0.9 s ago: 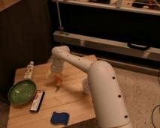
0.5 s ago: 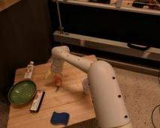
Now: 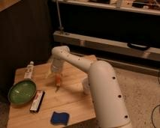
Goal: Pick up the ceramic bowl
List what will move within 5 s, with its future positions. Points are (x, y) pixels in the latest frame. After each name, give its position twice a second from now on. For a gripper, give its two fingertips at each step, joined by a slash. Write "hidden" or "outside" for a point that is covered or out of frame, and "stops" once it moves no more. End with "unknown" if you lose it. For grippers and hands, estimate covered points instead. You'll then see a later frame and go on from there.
robot's right gripper: (61, 79)/(46, 80) (61, 79)/(46, 80) (61, 79)/(46, 80) (61, 79)/(46, 80) (59, 74)/(43, 75) (58, 71)/(42, 72) (55, 72)/(39, 73) (50, 74)/(33, 76) (48, 77)/(32, 80) (45, 79)/(29, 82) (43, 82)/(27, 85)

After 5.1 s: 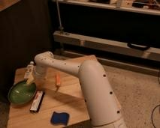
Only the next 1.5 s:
robot's right gripper: (43, 82)/(27, 86) (39, 86)/(27, 89) (34, 88)/(32, 89) (35, 87)/(34, 87)

